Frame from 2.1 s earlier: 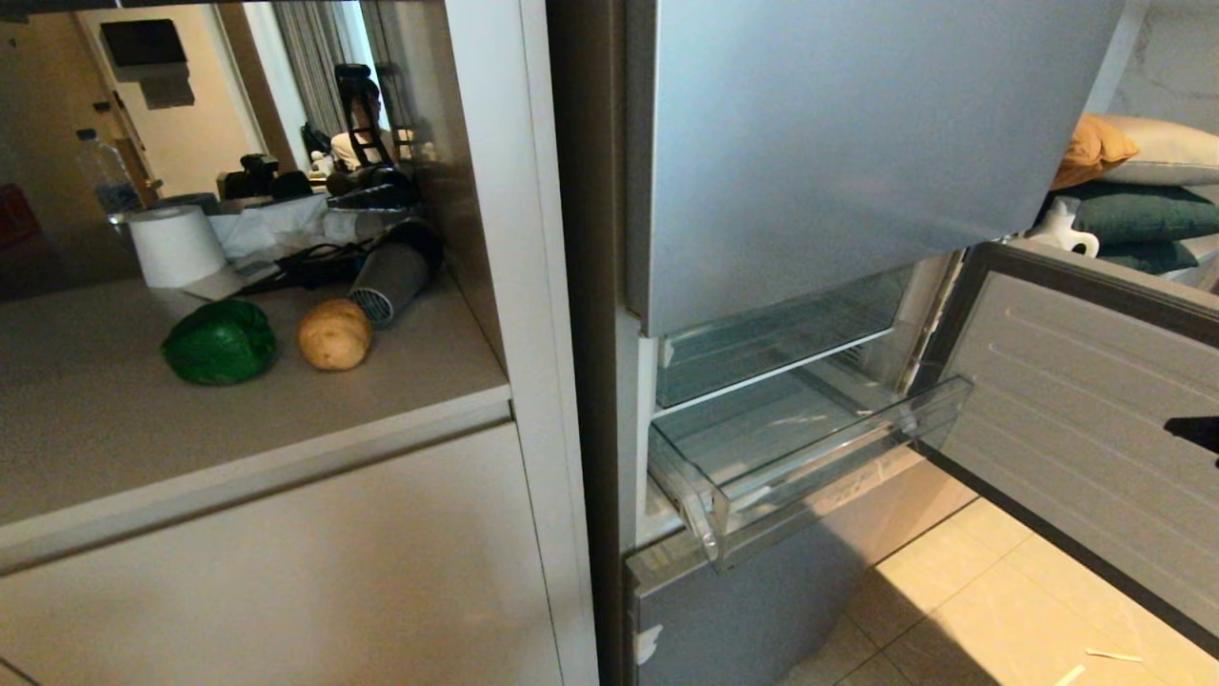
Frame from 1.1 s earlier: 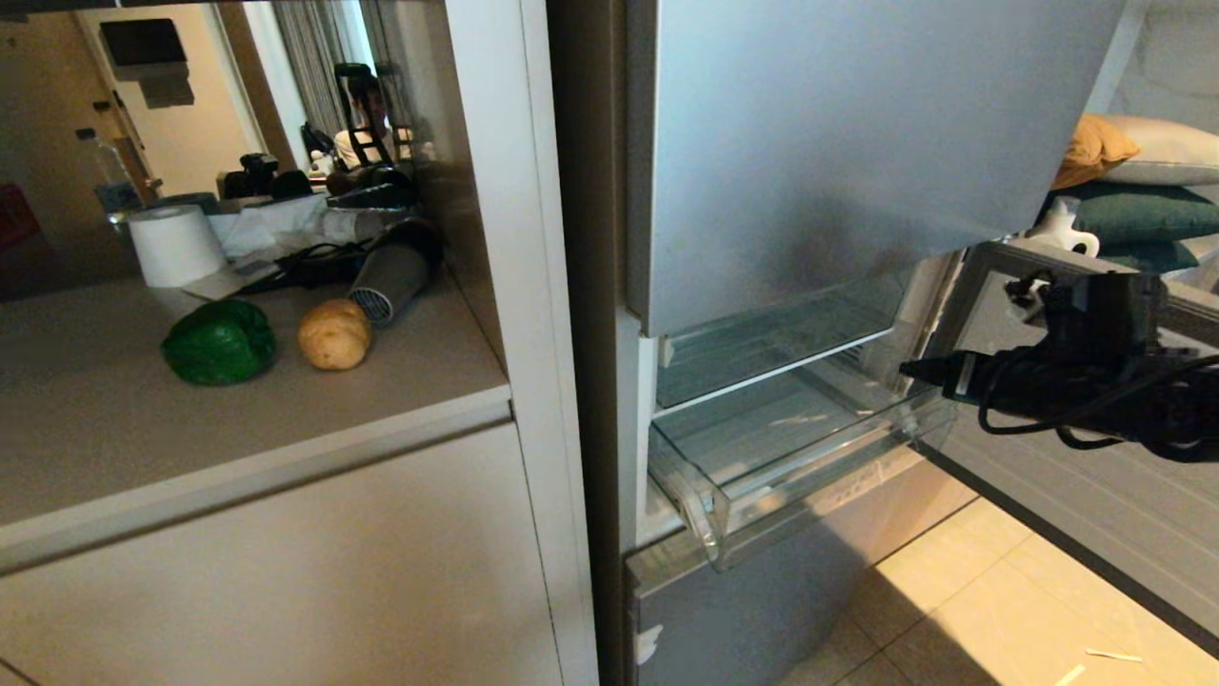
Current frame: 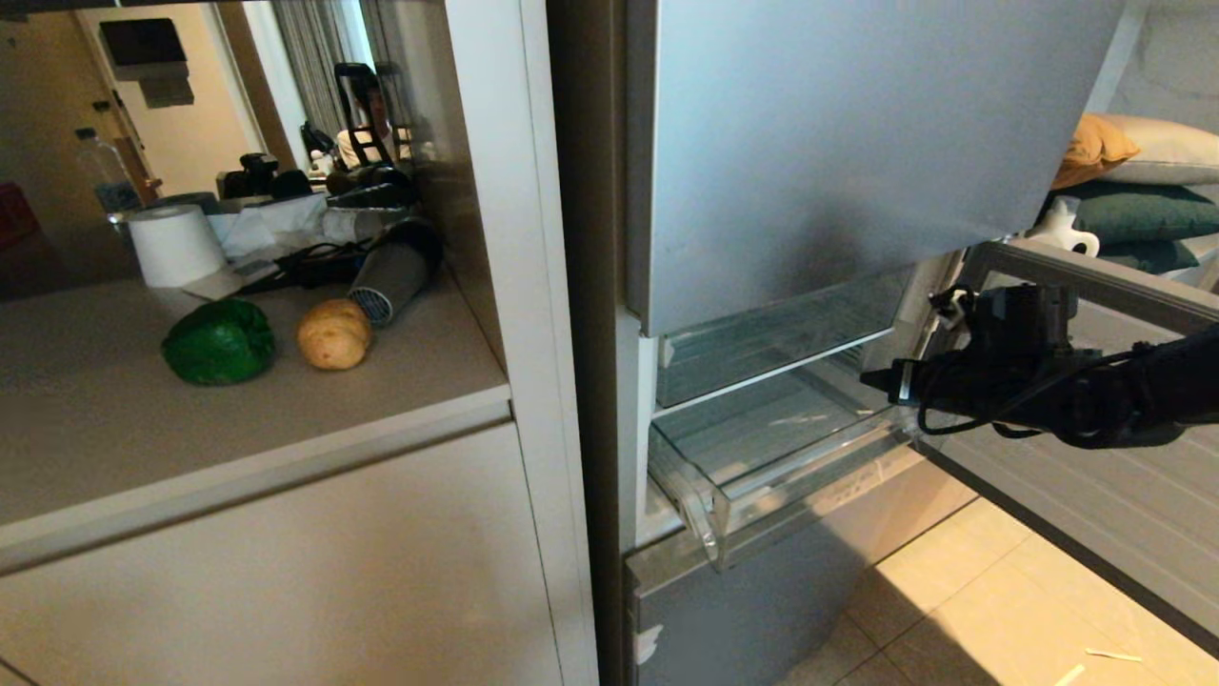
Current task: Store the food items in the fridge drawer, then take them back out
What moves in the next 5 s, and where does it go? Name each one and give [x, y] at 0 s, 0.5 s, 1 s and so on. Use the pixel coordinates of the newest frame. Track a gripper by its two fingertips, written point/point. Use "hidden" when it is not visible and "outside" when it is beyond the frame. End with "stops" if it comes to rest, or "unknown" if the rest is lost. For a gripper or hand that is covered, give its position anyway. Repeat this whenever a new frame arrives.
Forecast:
clear plastic fridge drawer: [800, 450] [800, 450] [800, 450] [802, 453] [811, 467] [820, 481] [835, 494] [842, 501] stops
robot's right gripper: [866, 365]/[915, 370] [873, 363]/[874, 363] [865, 369]/[866, 369] [865, 396]/[866, 396] [881, 408]/[883, 408] [914, 426]/[916, 426] [924, 437]/[926, 437] [941, 451]/[943, 451] [955, 444]/[957, 444] [934, 440]/[935, 439] [971, 459]/[973, 459]

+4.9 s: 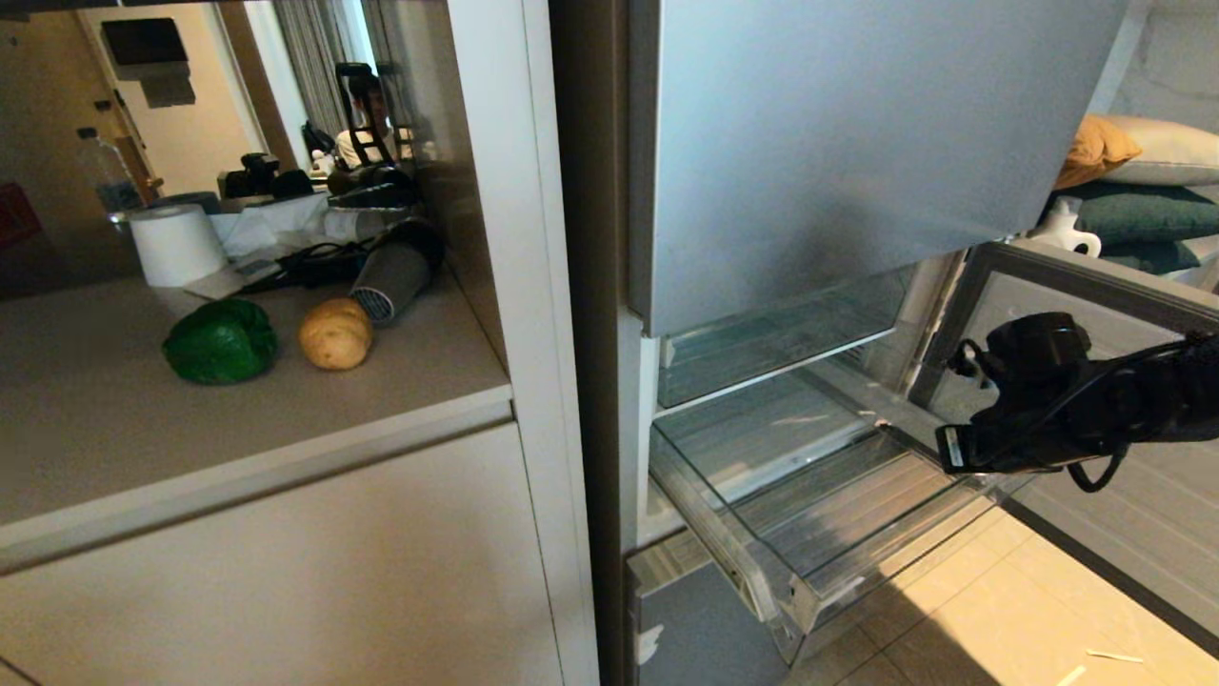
clear plastic fridge drawer: [846, 503] [846, 503] [846, 503] [846, 503] [846, 503] [846, 503] [915, 517] [1026, 553] [1057, 575] stops
potato: [335, 335] [335, 335] [335, 335] [335, 335] [336, 335] [337, 335] [403, 326] [530, 310] [583, 307] stops
robot's right gripper: [966, 457]/[968, 457] [967, 441]/[968, 441] [963, 409]/[965, 409] [990, 398]/[992, 398] [1058, 505]/[1059, 505] [1096, 526]/[1098, 526] [1099, 547]/[1101, 546] [1089, 570]/[1091, 569] [1015, 607]/[1016, 606] [842, 507]/[843, 506] [678, 342]/[680, 341]

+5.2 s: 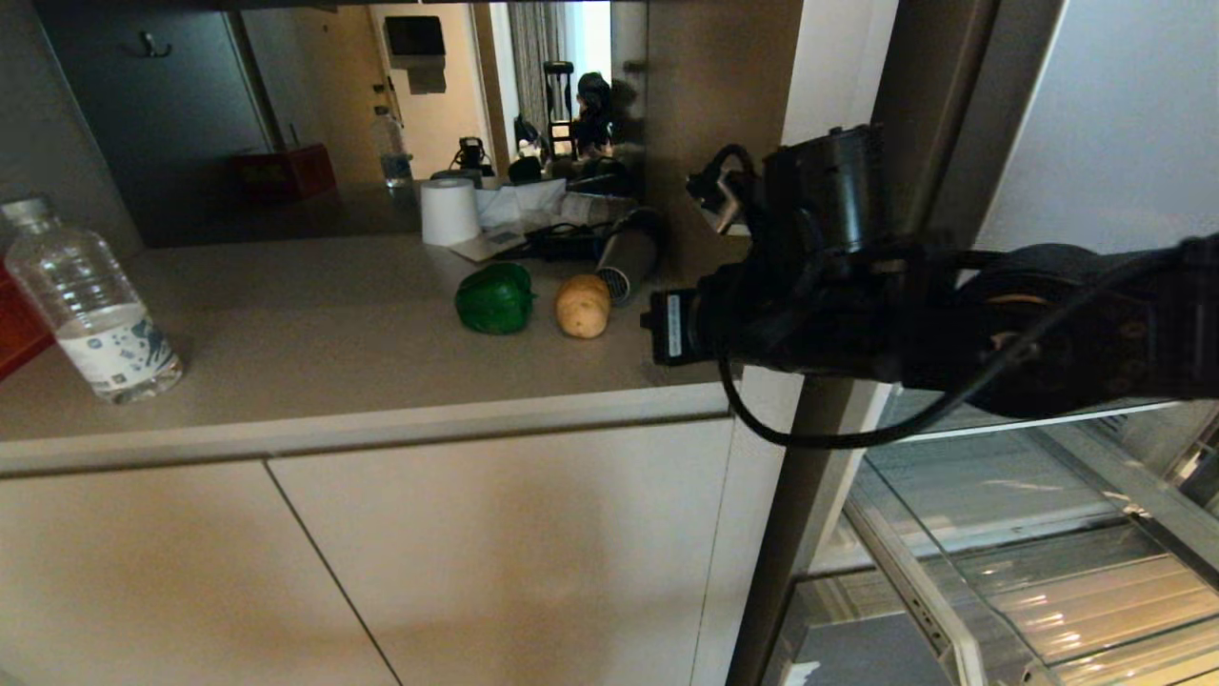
potato: [583, 307] [583, 307] [583, 307] [583, 307] [583, 307] [583, 307] [590, 287] [684, 385] [792, 501] [903, 607] [1048, 571]
robot's right gripper: [648, 310]/[650, 310] [589, 288]/[636, 281] [557, 291]/[631, 274] [549, 294]/[631, 278] [548, 306]/[632, 290] [560, 315]/[622, 302] [573, 300]/[615, 293] [581, 305]/[627, 297] [679, 428]/[732, 409] [896, 643]/[947, 616] [1036, 583]/[1103, 584]

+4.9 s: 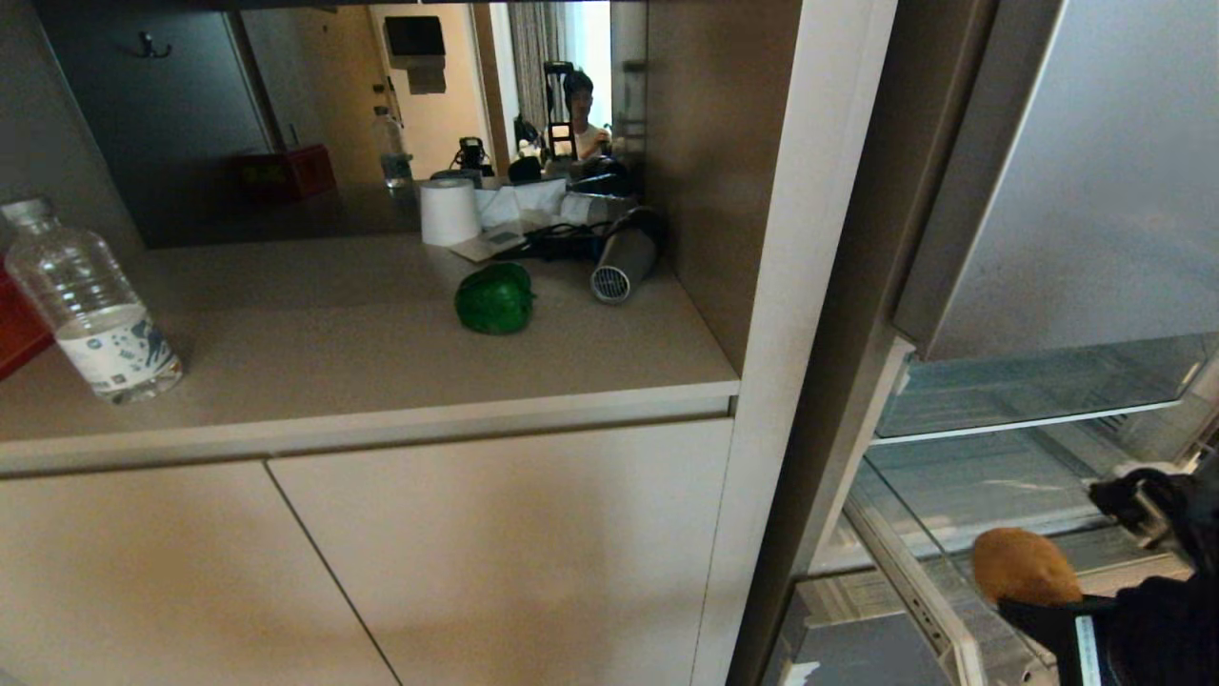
potato: [1027, 577] [1175, 535] [1147, 534] [1121, 534] [1106, 561] [1102, 587] [1101, 587] [1098, 590] [1092, 596] [1086, 603] [1080, 612]
robot's right gripper: [1011, 591]/[1075, 589] [1171, 535]/outside [1135, 535]/[1204, 552] [1117, 530]/[1179, 546] [1094, 512]/[1188, 537] [1105, 507]/[1180, 528] [1139, 537]/[1142, 537] [1039, 570]/[1041, 569] [983, 635]/[984, 634] [991, 648]/[992, 647] [960, 659]/[961, 657]

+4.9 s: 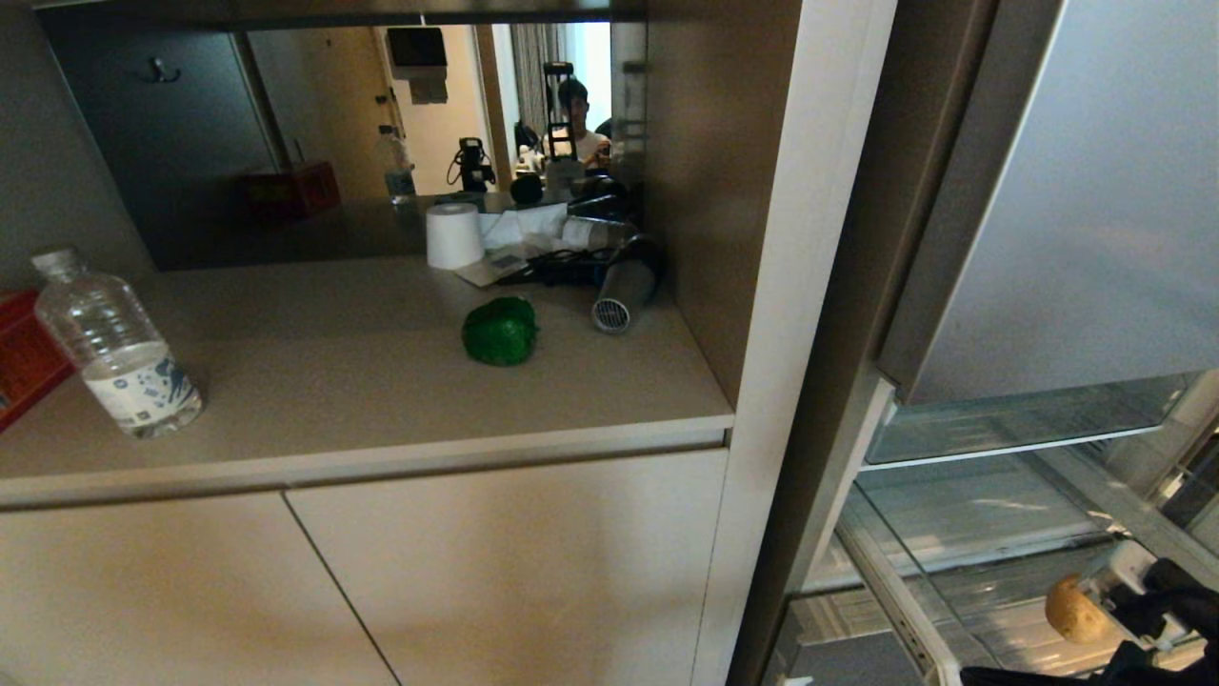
potato: [1080, 612] [1080, 612] hidden hidden hidden hidden hidden [1112, 604] hidden hidden hidden
robot's right gripper: [973, 663]/[974, 661] [839, 579]/[841, 577] [689, 488]/[690, 487] [615, 405]/[617, 404] [609, 415]/[611, 414] [593, 409]/[596, 407] [509, 356]/[512, 355] [496, 295]/[499, 294] [506, 296]/[508, 295] [563, 364]/[565, 362] [694, 475]/[696, 473]

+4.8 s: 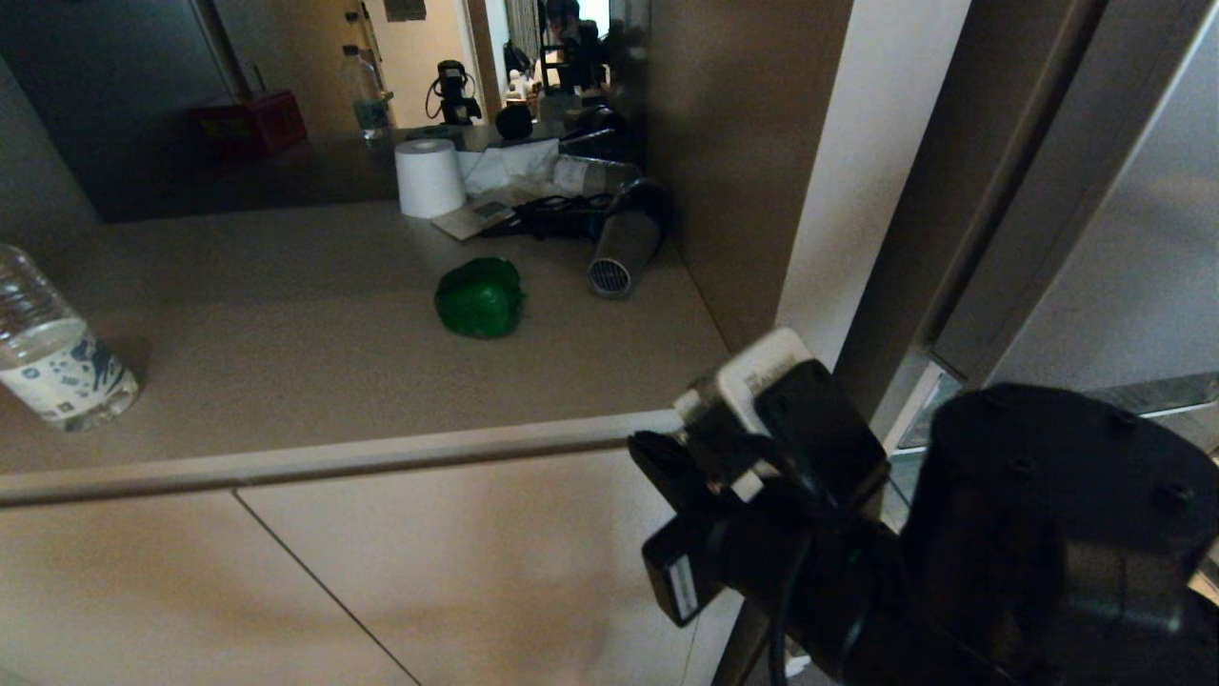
clear plastic fridge drawer: [1063, 585] [1063, 585] [1063, 585] [1063, 585] [1075, 587] [1106, 591] [1125, 598] [1162, 625] hidden [1160, 627] [1160, 627]
robot's right gripper: [640, 432]/[642, 431] [743, 481]/[746, 479] [759, 494]/[761, 492] [762, 499]/[764, 497] [767, 508]/[769, 506] [772, 508]/[774, 507] [773, 508]/[776, 507] [774, 511]/[776, 509] [781, 379]/[784, 378] [717, 298]/[767, 280] [667, 270]/[752, 246]

